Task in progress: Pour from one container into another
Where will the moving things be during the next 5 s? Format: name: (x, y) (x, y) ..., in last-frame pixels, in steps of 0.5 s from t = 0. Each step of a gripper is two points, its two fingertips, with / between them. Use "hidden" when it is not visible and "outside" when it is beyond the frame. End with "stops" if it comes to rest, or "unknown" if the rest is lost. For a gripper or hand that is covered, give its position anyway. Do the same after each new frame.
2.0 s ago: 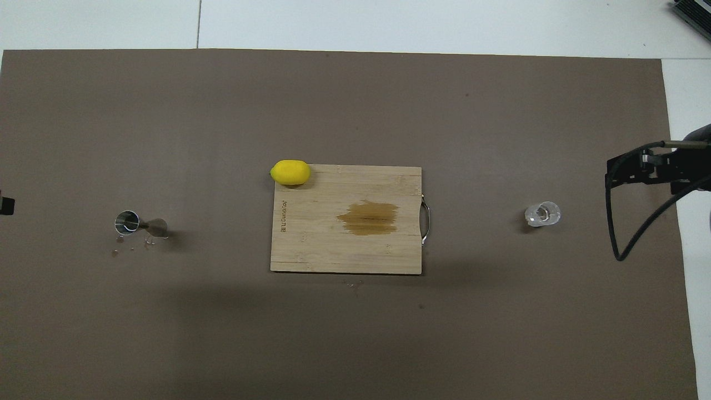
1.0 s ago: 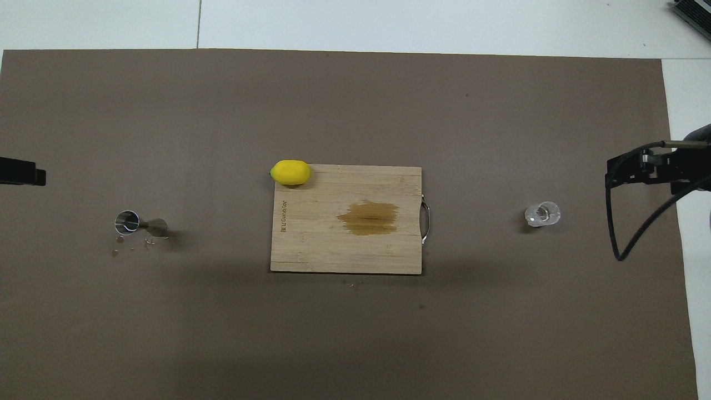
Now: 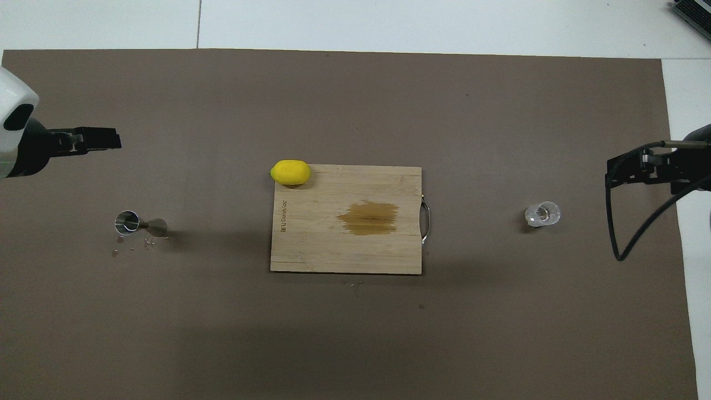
robot's left gripper: (114, 139)/(58, 147) (140, 150)/(83, 154) (181, 172)/(124, 170) (133, 185)/(83, 169) (86, 200)/(58, 169) (59, 217)/(55, 174) (54, 234)/(61, 190) (80, 241)/(86, 196) (99, 250)/(102, 207) (121, 256)/(123, 214) (126, 257)/(130, 214)

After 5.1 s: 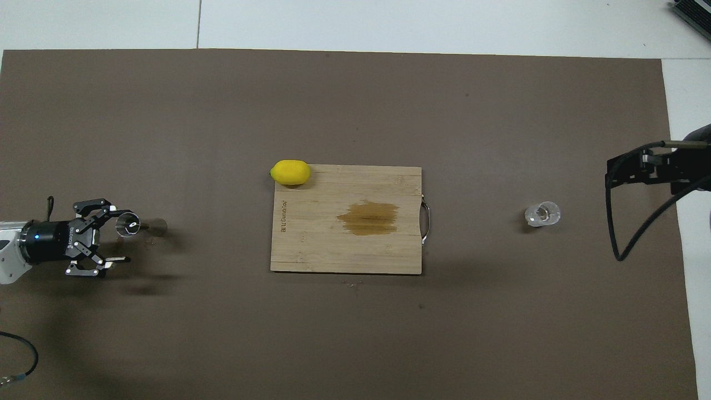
steel jigger: (139, 224) (139, 224) (139, 224) (139, 224) (139, 224) (142, 219) (164, 211) (227, 196) (296, 184) (338, 179) (363, 184)
robot's left gripper: (127, 256)/(130, 214) (128, 249)/(128, 206) (129, 241)/(126, 198) (132, 238)/(128, 196) (136, 232)/(132, 200) (137, 227)/(135, 203) (159, 221)/(159, 195) (223, 206)/(225, 177) (313, 190)/(311, 161) (344, 184)/(338, 156) (387, 195)/(378, 170)

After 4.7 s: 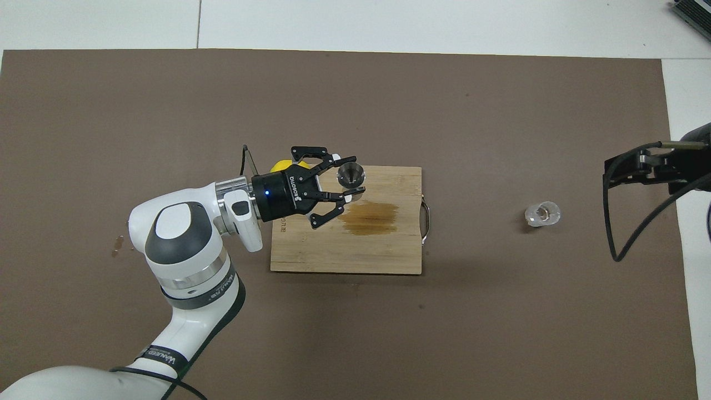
steel jigger: (351, 178) (372, 189) (392, 200) (390, 201) (388, 203) (384, 204) stops
clear shot glass: (542, 214) (542, 214) (542, 214) (542, 214) (542, 214) (542, 214) (542, 214) (542, 216) (538, 216) (504, 202) (462, 186)
robot's left gripper: (362, 184)/(354, 158) (398, 203)/(389, 178) (405, 207)/(396, 183) (401, 208)/(392, 185) (400, 212)/(387, 181) (381, 213)/(364, 173) (339, 211)/(323, 167) (284, 214)/(270, 166) (203, 224)/(198, 172) (103, 221)/(104, 164) (16, 227)/(25, 165)
robot's right gripper: (671, 187)/(608, 181) (668, 191)/(613, 178) (649, 198)/(614, 167) (611, 206)/(593, 173) (588, 214)/(577, 182) (575, 225)/(568, 189) (554, 233)/(549, 197) (545, 234)/(540, 202) (538, 226)/(535, 206) (508, 214)/(505, 193) (462, 196)/(461, 173)

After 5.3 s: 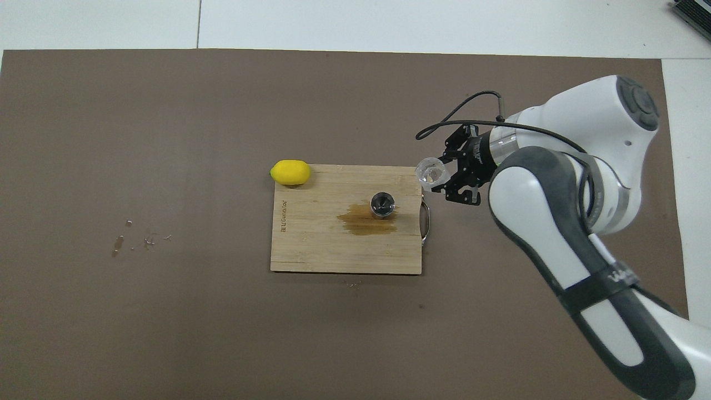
clear shot glass: (431, 172) (409, 182) (398, 196) hidden hidden (400, 201) (428, 186) (485, 186) (519, 200) (532, 211) (536, 213)
robot's left gripper: outside outside outside (5, 213)/outside (11, 204)/outside (44, 200)/outside (53, 189)/outside (54, 181)/outside (47, 180)/outside stops
robot's right gripper: (436, 187)/(436, 164) (419, 195)/(416, 171) (413, 200)/(407, 177) (415, 204)/(405, 182) (414, 204)/(404, 182) (413, 206)/(407, 184) (433, 198)/(429, 176) (493, 197)/(491, 176) (525, 212)/(524, 191) (531, 222)/(530, 202) (539, 223)/(539, 201)

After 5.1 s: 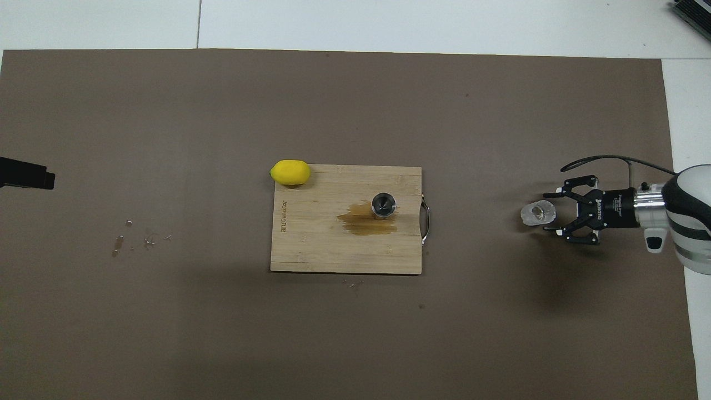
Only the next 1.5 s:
robot's right gripper: (544, 226)/(544, 197) (581, 230)/(578, 189) (573, 223)/(547, 189) (601, 186)/(557, 162)

